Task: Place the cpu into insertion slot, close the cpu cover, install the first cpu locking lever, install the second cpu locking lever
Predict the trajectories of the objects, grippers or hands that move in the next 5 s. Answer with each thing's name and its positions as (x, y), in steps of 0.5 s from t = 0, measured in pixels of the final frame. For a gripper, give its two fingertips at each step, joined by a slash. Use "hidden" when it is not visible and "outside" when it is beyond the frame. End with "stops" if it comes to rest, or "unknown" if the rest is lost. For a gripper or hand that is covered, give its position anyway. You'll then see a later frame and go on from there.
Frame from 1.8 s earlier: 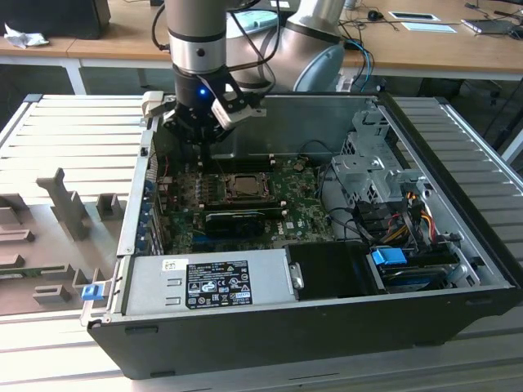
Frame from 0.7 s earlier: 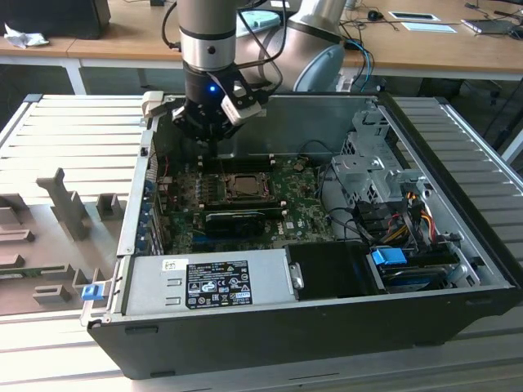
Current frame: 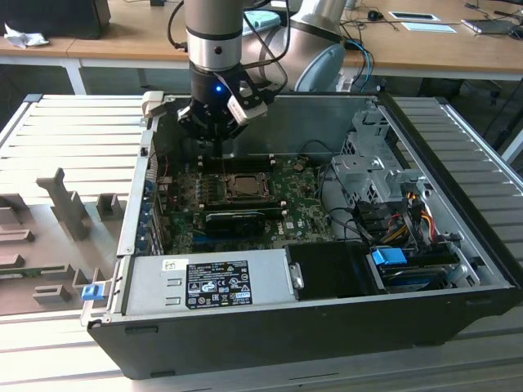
first metal cpu locking lever: (223, 161) (235, 164) (242, 167) stops
gripper: (219, 163)/(219, 163) (228, 163)/(228, 163) (229, 163)/(229, 163) (230, 163)/(230, 163) (231, 163)/(231, 163) (232, 163)/(232, 163) (235, 163)/(235, 163) (244, 162)/(244, 162) (245, 167)/(245, 167) stops

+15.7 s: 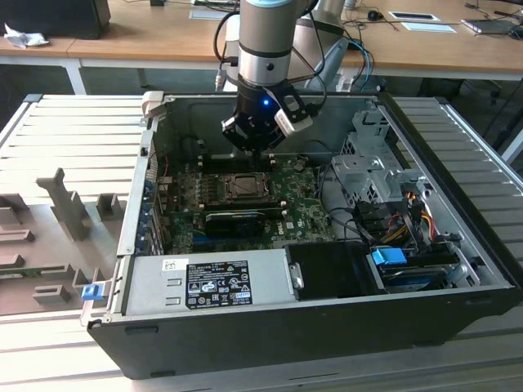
gripper: (257, 171)/(257, 171) (258, 171)/(257, 171) (258, 171)/(257, 171) (258, 170)/(257, 170) (258, 168)/(258, 168) (258, 170)/(258, 170) (259, 174)/(259, 174) (259, 176)/(259, 176) (260, 174)/(259, 174) (261, 178)/(260, 178) (261, 182)/(261, 182)

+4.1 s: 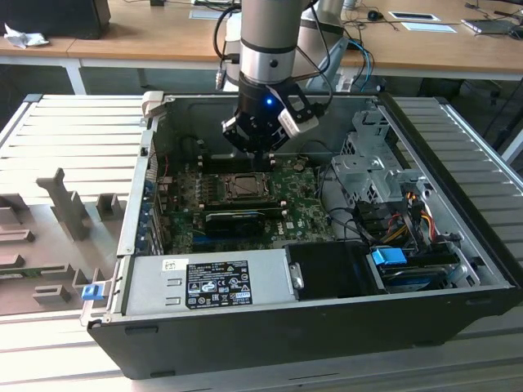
gripper: (260, 174)/(259, 174) (261, 179)/(261, 179) (262, 183)/(261, 183) (262, 187)/(262, 187) (261, 190)/(261, 190) (260, 193)/(260, 193) (251, 198)/(251, 198) (241, 201)/(240, 201) (237, 206)/(236, 206) stops

